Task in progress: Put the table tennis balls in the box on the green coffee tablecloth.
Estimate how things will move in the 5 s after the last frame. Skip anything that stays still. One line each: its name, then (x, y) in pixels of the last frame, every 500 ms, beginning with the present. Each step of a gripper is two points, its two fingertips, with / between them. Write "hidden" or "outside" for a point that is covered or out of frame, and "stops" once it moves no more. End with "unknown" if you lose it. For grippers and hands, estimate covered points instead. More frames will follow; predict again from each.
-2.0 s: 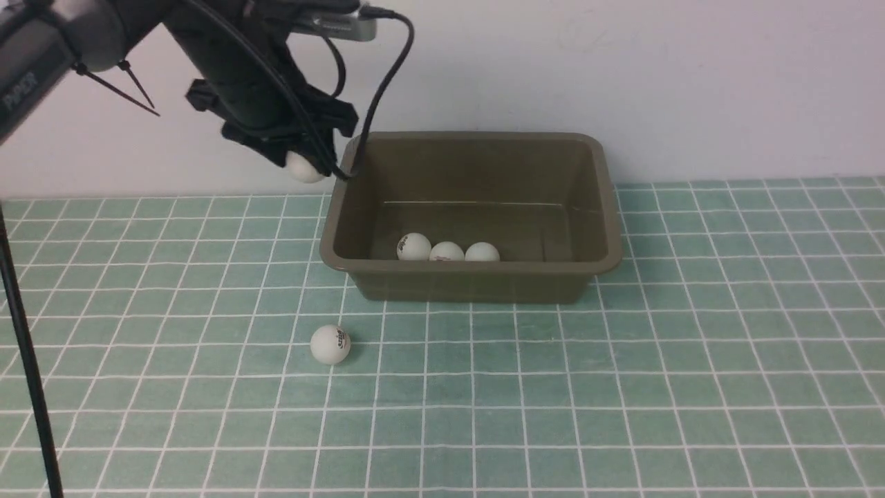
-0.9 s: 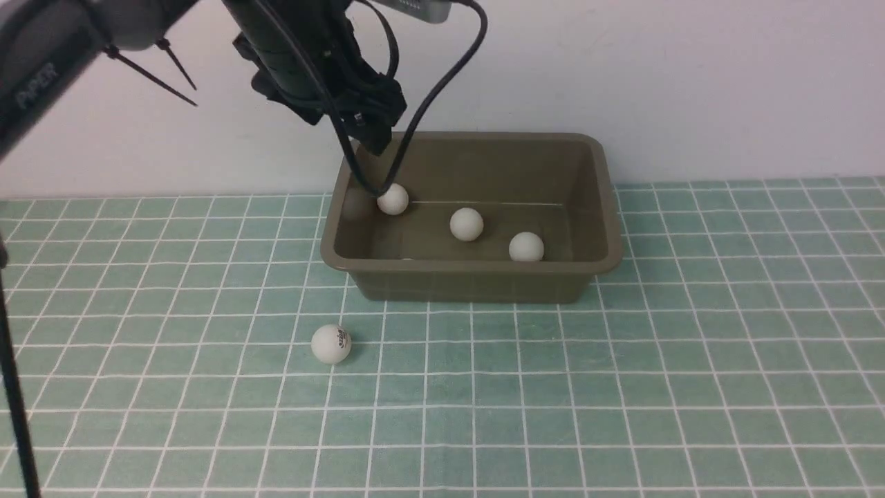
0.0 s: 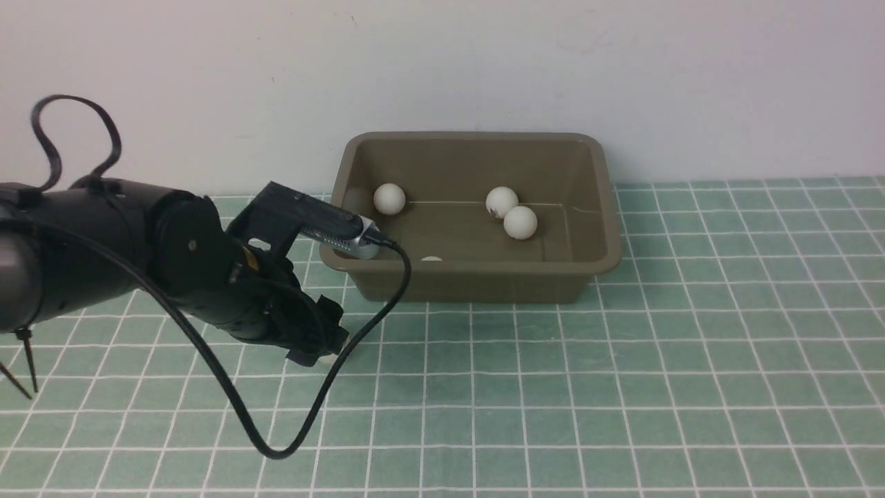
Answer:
white table tennis ball: hidden hidden hidden hidden (321, 324) hidden hidden (381, 243) (390, 231) (391, 242) (390, 262)
white table tennis ball: (431, 271) (434, 270) (430, 270) (425, 270) (425, 270) (425, 270) (438, 270) (479, 271) (511, 273) (488, 271) (468, 270)
white table tennis ball: (520, 223) (514, 238) (508, 244) (502, 246) stops
black robot gripper: (329, 354)/(301, 340) (346, 361)/(315, 342) (354, 360)/(315, 342) (359, 360)/(315, 342) (347, 339)/(309, 328) (371, 237)/(337, 229) (398, 214)/(364, 203) (408, 225)/(371, 215) (366, 196)/(334, 187) (270, 250)/(242, 230) (202, 326)/(177, 293)

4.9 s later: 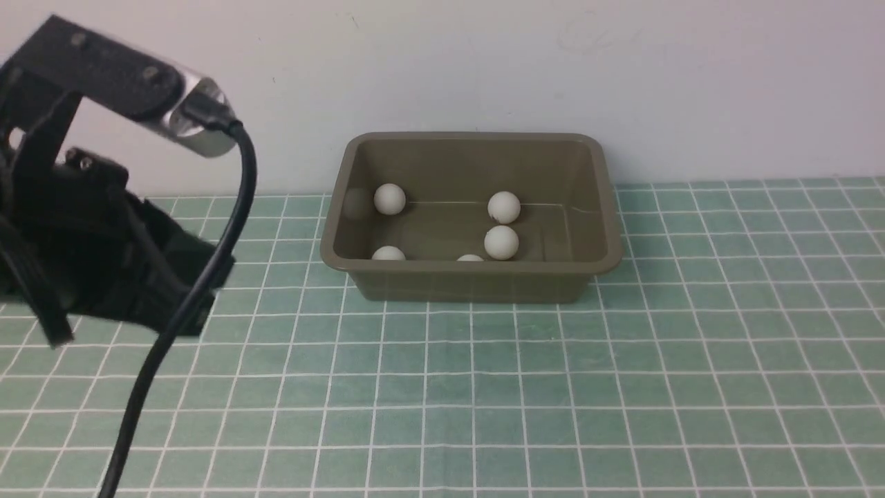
white table tennis ball: (389, 261) (397, 265) (404, 269) stops
white table tennis ball: (470, 270) (462, 270) (453, 270) stops
black robot gripper: (202, 326)/(177, 293) outside outside outside (26, 454)/(7, 452) stops

